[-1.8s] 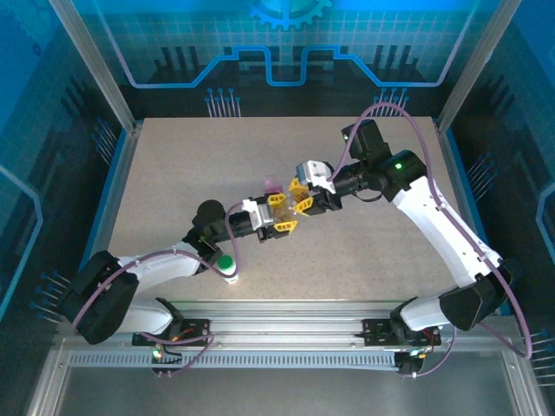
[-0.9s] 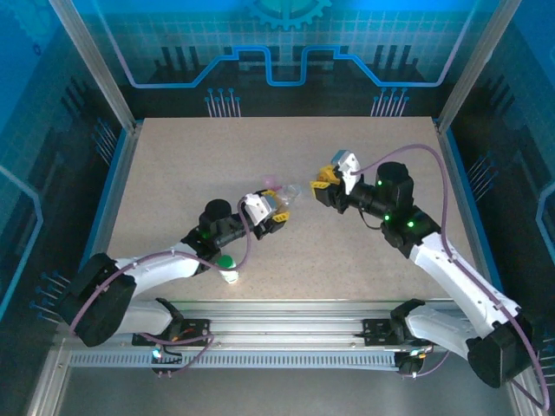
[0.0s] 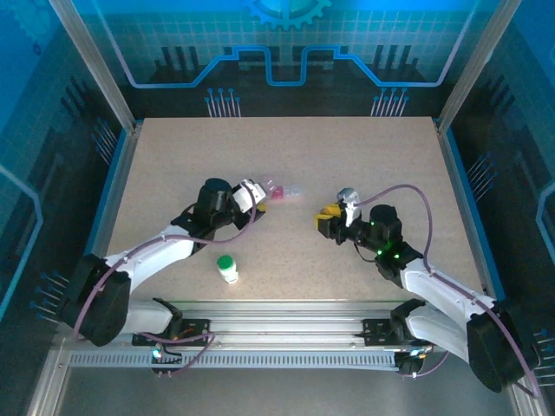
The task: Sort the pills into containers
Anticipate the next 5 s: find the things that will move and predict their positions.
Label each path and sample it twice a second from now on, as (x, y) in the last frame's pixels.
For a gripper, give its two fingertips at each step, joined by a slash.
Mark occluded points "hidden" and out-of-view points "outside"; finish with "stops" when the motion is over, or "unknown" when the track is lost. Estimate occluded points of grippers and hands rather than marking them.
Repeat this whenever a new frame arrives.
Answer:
robot's left gripper: (252, 193)/(262, 206) (248, 192)/(255, 205) (252, 193)/(257, 206) (250, 192)/(254, 205) (248, 190)/(251, 203) (246, 187)/(248, 200) (249, 187)/(249, 201) (249, 184)/(248, 198) stops

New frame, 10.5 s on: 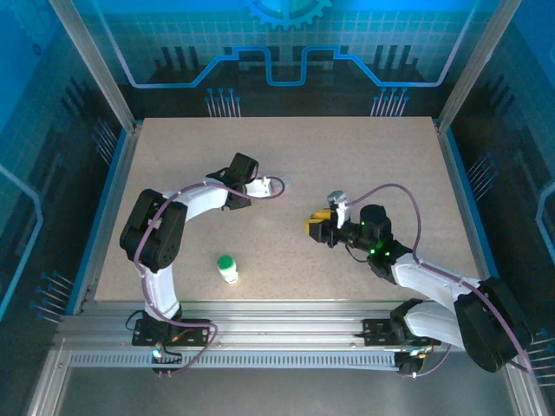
clear pill bottle: hidden hidden hidden hidden (274, 186) (291, 206) (294, 217) (293, 221) (287, 209) (287, 200) (294, 202)
metal bottle cap: hidden hidden hidden hidden (313, 201) (315, 204) (314, 211) (308, 213) (300, 201) (297, 189) hidden
robot's left gripper: (239, 185)/(242, 199) (236, 186)/(239, 200) (236, 186)/(241, 200) (239, 182)/(248, 195) (273, 184)/(282, 199) (294, 200)/(301, 218) (302, 210)/(307, 229) (299, 216)/(301, 235) (294, 208)/(296, 227) (289, 192)/(296, 208) (295, 195)/(303, 211)
robot's right gripper: (306, 221)/(312, 215) (304, 221)/(311, 215) (304, 221)/(310, 215) (303, 222)/(309, 216) (304, 203)/(310, 193) (306, 207)/(310, 194) (304, 213)/(307, 200) (302, 226)/(302, 212) (292, 215)/(292, 201) (292, 188)/(301, 183) (291, 186)/(308, 184)

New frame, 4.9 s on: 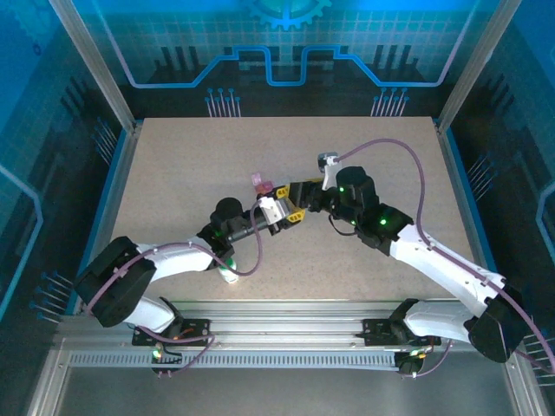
clear pill bottle: (293, 202) (296, 203) (296, 205) (290, 206) (287, 213) (287, 216) (286, 215) (287, 210) (294, 211) stops
metal bottle cap: hidden hidden (306, 198) (301, 197) (297, 204) (297, 207) (297, 206) (298, 201) (306, 204) (312, 207) (309, 209)
robot's left gripper: (295, 194)/(303, 210) (298, 196)/(305, 212) (300, 201)/(307, 217) (289, 203)/(293, 219) (291, 210)/(293, 227) (292, 213)/(293, 230) (293, 215)/(293, 232) (288, 204)/(294, 220) (288, 196)/(296, 211) (298, 204)/(305, 220) (293, 202)/(300, 219)
robot's right gripper: (291, 185)/(307, 183) (291, 185)/(314, 182) (293, 177)/(317, 167) (304, 203)/(308, 178) (301, 215)/(296, 187) (297, 221)/(291, 202) (295, 220)/(291, 207) (290, 203)/(296, 195) (295, 186)/(306, 188) (298, 175)/(317, 180) (308, 178)/(320, 162)

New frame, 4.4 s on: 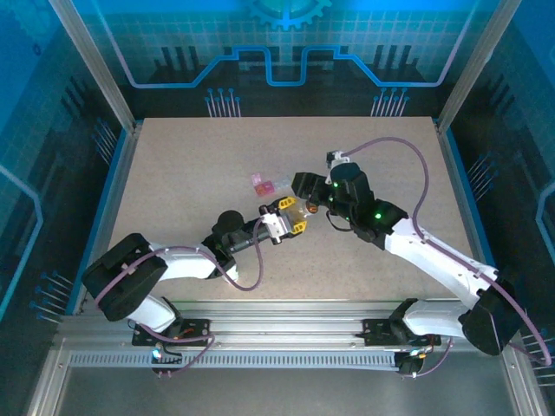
clear pill bottle: (300, 211) (298, 214) (295, 216) (293, 217) (294, 215) (295, 213) (295, 215) (294, 223) (292, 226) stops
metal bottle cap: (312, 206) (310, 209) (307, 211) (305, 213) (307, 210) (308, 207) (309, 209) (309, 218) (307, 222) stops
robot's left gripper: (297, 204)/(305, 220) (295, 203)/(302, 220) (294, 207)/(299, 225) (295, 213)/(299, 231) (290, 209)/(296, 226) (284, 201)/(293, 215) (293, 206)/(300, 222) (294, 216)/(298, 233) (294, 219)/(297, 237) (294, 221)/(296, 239) (290, 224)/(293, 241)
robot's right gripper: (297, 178)/(315, 182) (301, 173)/(316, 162) (306, 218)/(305, 194) (303, 225)/(299, 209) (297, 214)/(300, 203) (300, 200)/(311, 201) (305, 180)/(321, 177) (309, 228)/(308, 202) (308, 237)/(301, 214) (306, 231)/(303, 219) (298, 230)/(298, 219)

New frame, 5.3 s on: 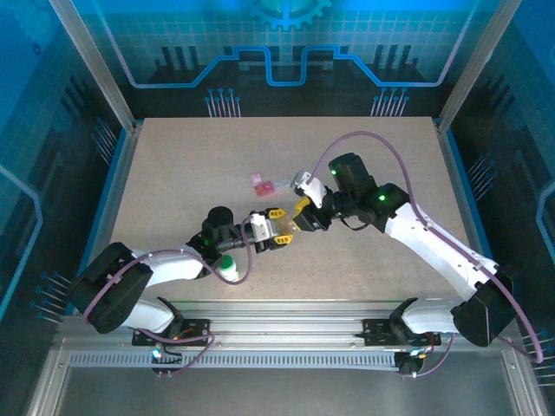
clear pill bottle: (288, 223) (285, 211) (286, 211) (287, 211) hidden (350, 148) stops
metal bottle cap: (300, 218) hidden hidden hidden hidden hidden hidden hidden (351, 141) stops
multicolored pill organizer: (271, 186) (271, 186) (271, 186) (271, 186) (271, 186) (271, 186) (271, 186) (271, 186) (271, 186) (273, 190) (282, 198)
robot's left gripper: (287, 218)/(292, 235) (284, 202)/(292, 218) (287, 205)/(294, 221) (278, 187)/(297, 217) (229, 164)/(262, 175) (211, 176)/(242, 176) (214, 180)/(236, 175) (223, 189)/(234, 181) (238, 193)/(245, 186) (249, 190)/(254, 186) (265, 196)/(270, 192)
robot's right gripper: (292, 219)/(296, 211) (289, 212)/(305, 201) (285, 211)/(294, 207) (315, 183)/(326, 180) (348, 143)/(360, 140) (344, 148)/(356, 146) (338, 151)/(359, 147) (304, 151)/(324, 145) (280, 183)/(294, 181) (278, 186)/(289, 185) (292, 202)/(303, 202)

